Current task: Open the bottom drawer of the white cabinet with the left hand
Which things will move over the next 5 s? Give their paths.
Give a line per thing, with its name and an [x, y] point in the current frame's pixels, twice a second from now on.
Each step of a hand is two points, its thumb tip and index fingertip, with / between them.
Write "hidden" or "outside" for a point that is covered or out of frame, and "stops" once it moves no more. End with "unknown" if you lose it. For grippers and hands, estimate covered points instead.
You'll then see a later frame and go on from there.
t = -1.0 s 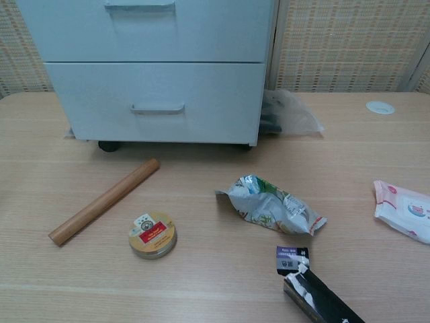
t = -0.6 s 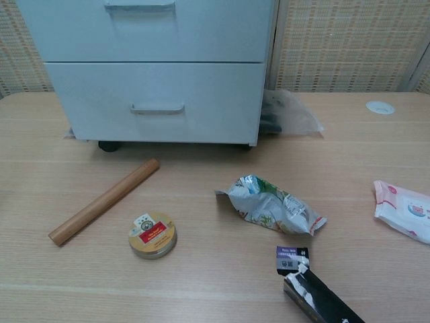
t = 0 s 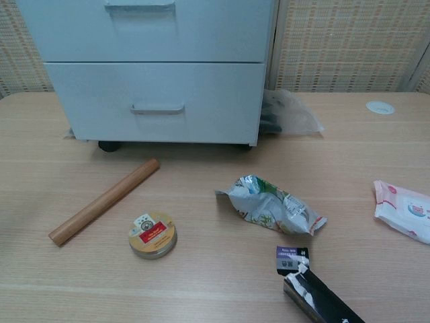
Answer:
white drawer with handle: [160, 102] [160, 102] [160, 102] [160, 102] [160, 102] [159, 104] [157, 110] [154, 116] [151, 121] [148, 127] [147, 130]
left robot hand: outside [30, 94]/[78, 81] [91, 106]/[132, 94] [111, 111]/[147, 101] [119, 115]/[154, 106] [120, 120]/[156, 112] [116, 128]/[154, 122] [108, 139]/[149, 131] [101, 148]/[146, 140] [91, 158]/[140, 149] [85, 146]/[137, 138]

